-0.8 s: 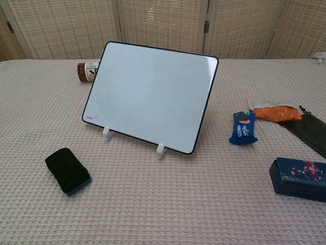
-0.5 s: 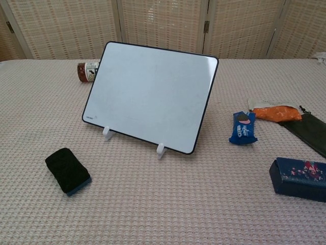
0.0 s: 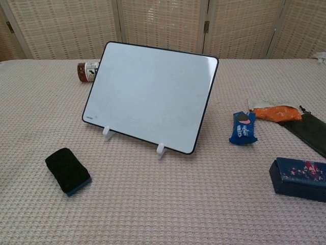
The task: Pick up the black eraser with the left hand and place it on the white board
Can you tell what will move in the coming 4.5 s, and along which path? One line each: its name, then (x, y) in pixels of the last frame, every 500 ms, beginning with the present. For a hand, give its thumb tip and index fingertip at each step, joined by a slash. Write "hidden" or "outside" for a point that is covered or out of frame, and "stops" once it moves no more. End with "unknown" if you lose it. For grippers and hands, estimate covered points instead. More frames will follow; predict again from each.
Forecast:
black eraser with blue base: (68, 171) (68, 171) (68, 171) (64, 175) (74, 153) (97, 110) (131, 95) (148, 93) (153, 92) (153, 92)
left robot hand: outside (8, 169)/(52, 135) (32, 183)/(77, 151) (46, 187)/(77, 164) (61, 164)/(80, 143) (89, 121)/(99, 98) (126, 106)/(135, 86) (146, 105)/(154, 86) (155, 109)/(170, 81) (113, 106)/(132, 60)

